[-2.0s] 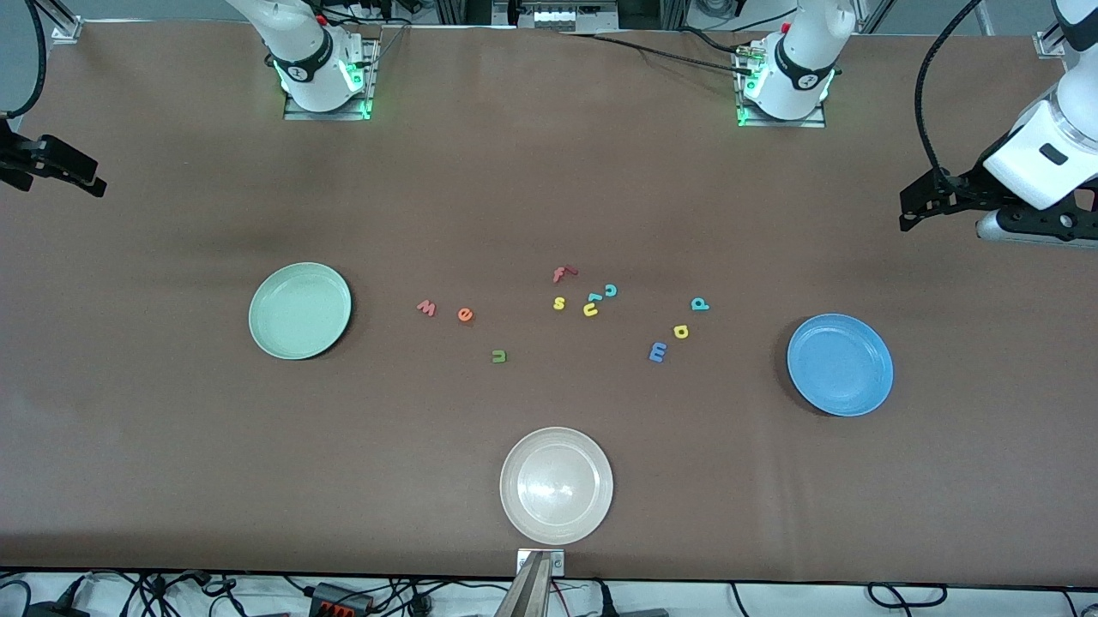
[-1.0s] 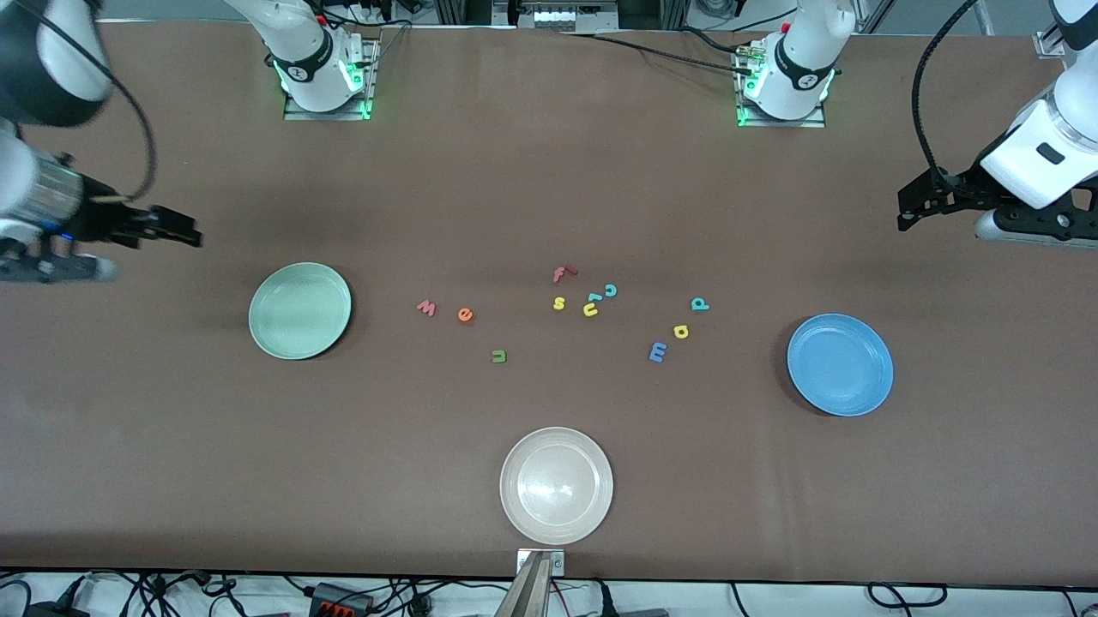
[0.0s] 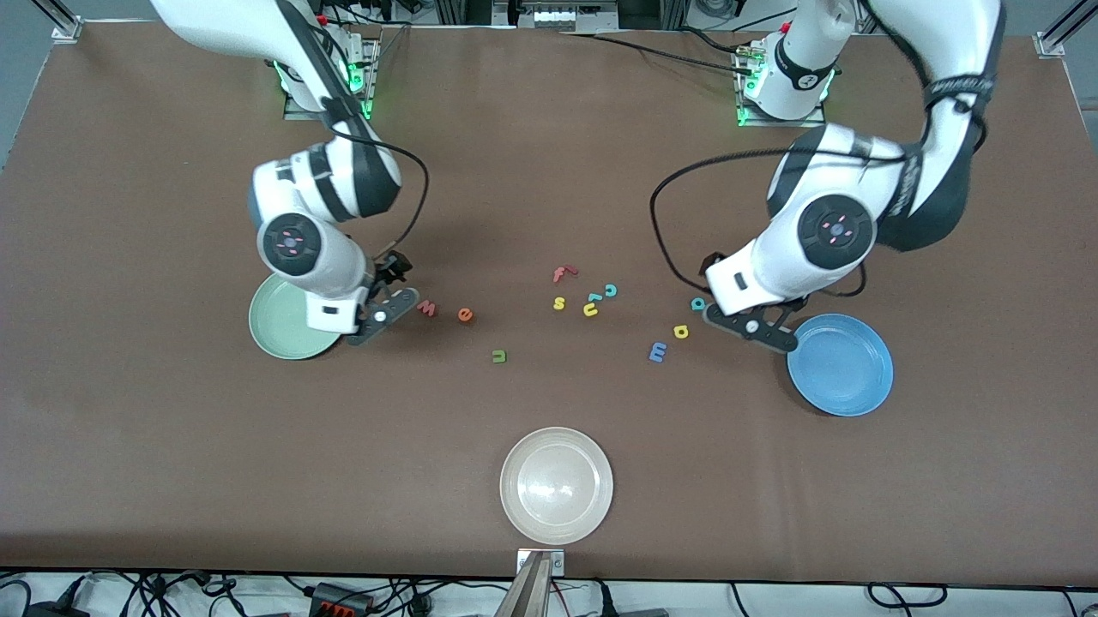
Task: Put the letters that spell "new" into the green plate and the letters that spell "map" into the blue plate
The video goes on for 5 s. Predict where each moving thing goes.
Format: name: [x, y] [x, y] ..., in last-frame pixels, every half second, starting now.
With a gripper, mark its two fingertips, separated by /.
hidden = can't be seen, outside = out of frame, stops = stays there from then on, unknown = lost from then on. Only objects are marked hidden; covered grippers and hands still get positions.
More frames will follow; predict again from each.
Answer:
red letter w: [427, 308] hidden hidden hidden hidden hidden hidden hidden hidden hidden [312, 310]
blue letter m: [657, 351] [657, 351] hidden hidden hidden hidden hidden hidden [806, 348] stops
robot's left gripper: [715, 281]/[767, 301] [666, 323]/[713, 343] [637, 332]/[678, 351] [635, 337]/[673, 355] [645, 346]/[657, 352] [681, 334]/[694, 339] [797, 336]/[811, 342] [807, 340]/[830, 351] [742, 325]/[786, 346] [666, 311]/[713, 315] [661, 326]/[706, 320]
robot's right gripper: [360, 309]/[399, 280] [405, 319]/[427, 293] [415, 323]/[433, 298] [418, 323]/[434, 299] [420, 319]/[433, 299] [422, 315]/[428, 304] [417, 314]/[423, 303] [331, 312]/[340, 303] [303, 310]/[313, 301] [298, 323]/[326, 300] [376, 329]/[411, 297]

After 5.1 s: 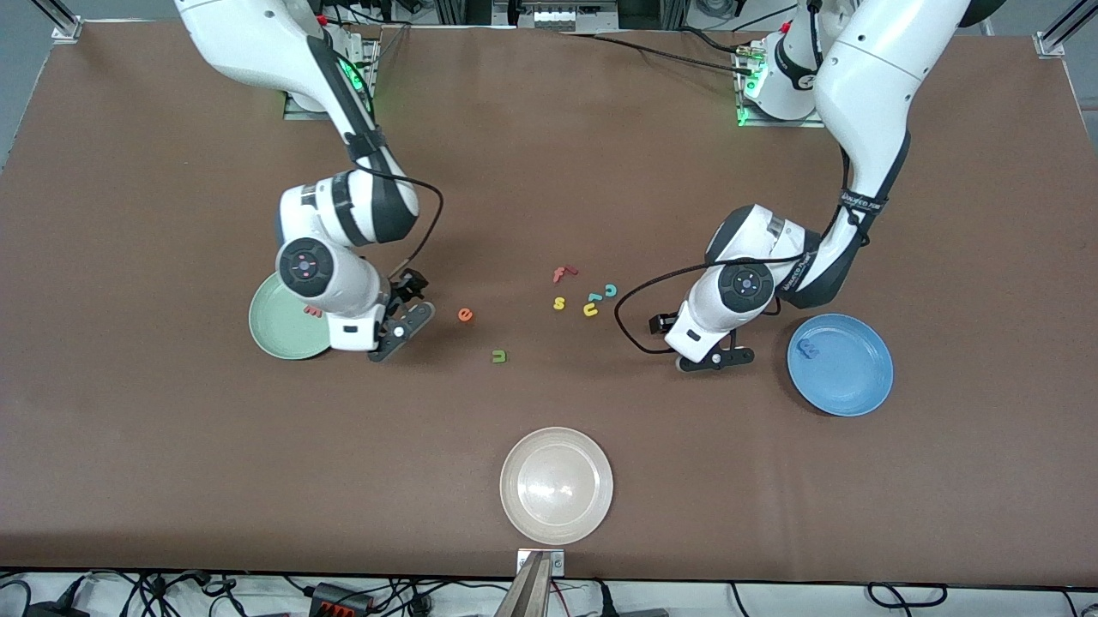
robot's left gripper: [662, 328]/[705, 322] [666, 328]/[692, 326] [671, 331]/[686, 331] [688, 325]/[701, 325] [820, 347]/[835, 351] [834, 343]/[859, 350] [770, 328]/[817, 345] [701, 284]/[735, 316] [698, 284]/[715, 324] [705, 292]/[713, 324] [698, 293]/[703, 317]
robot's right gripper: [383, 329]/[417, 297] [437, 333]/[463, 309] [456, 326]/[479, 304] [455, 325]/[475, 306] [459, 322]/[469, 312] [400, 324]/[411, 315] [313, 302]/[327, 296] [313, 299]/[326, 294] [310, 300]/[333, 293] [346, 343]/[391, 322] [423, 355]/[456, 347]

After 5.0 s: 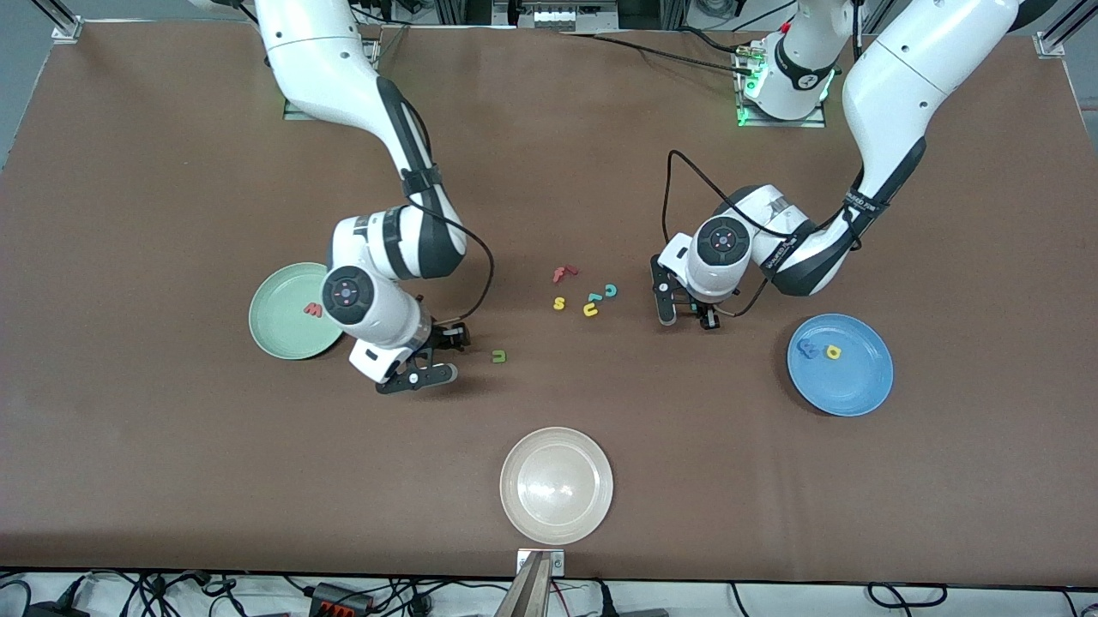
teal letter p: hidden hidden hidden [854, 350] hidden [830, 370] stops
robot's left gripper: [698, 294]/[702, 316] [701, 302]/[704, 314] [786, 324]/[793, 336] [845, 343]/[855, 354] [841, 354]/[862, 374] [849, 344]/[894, 378] [875, 300]/[935, 322] [911, 265]/[980, 267] [894, 249]/[961, 243] [891, 240]/[958, 239] [891, 239]/[959, 239]
robot's right gripper: [427, 354]/[460, 347] [460, 351]/[493, 352] [480, 357]/[511, 360] [479, 358]/[507, 360] [485, 358]/[509, 359] [490, 358]/[503, 359] [410, 340]/[424, 340] [322, 300]/[336, 299] [276, 292]/[289, 290] [267, 298]/[280, 297] [257, 301]/[295, 298]

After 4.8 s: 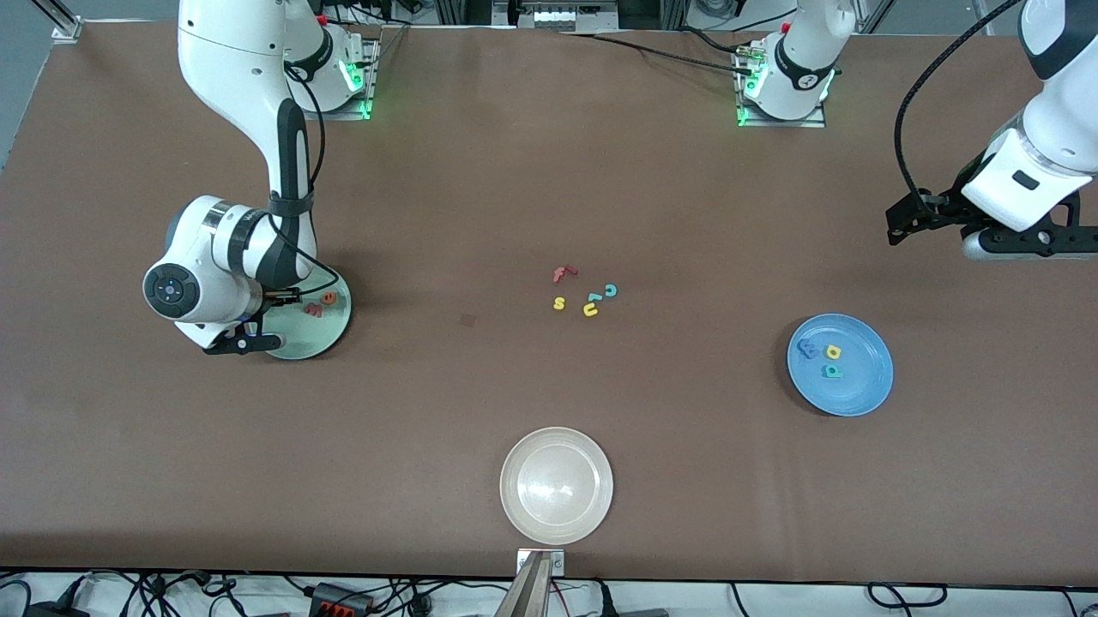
robot's right gripper: [263, 301]/[291, 299] [252, 302]/[298, 299] [248, 308]/[295, 305] [272, 310]/[319, 313] [223, 289]/[277, 299] [96, 268]/[157, 284] outside/[58, 249] [17, 224]/[86, 233] [34, 195]/[101, 203] stops

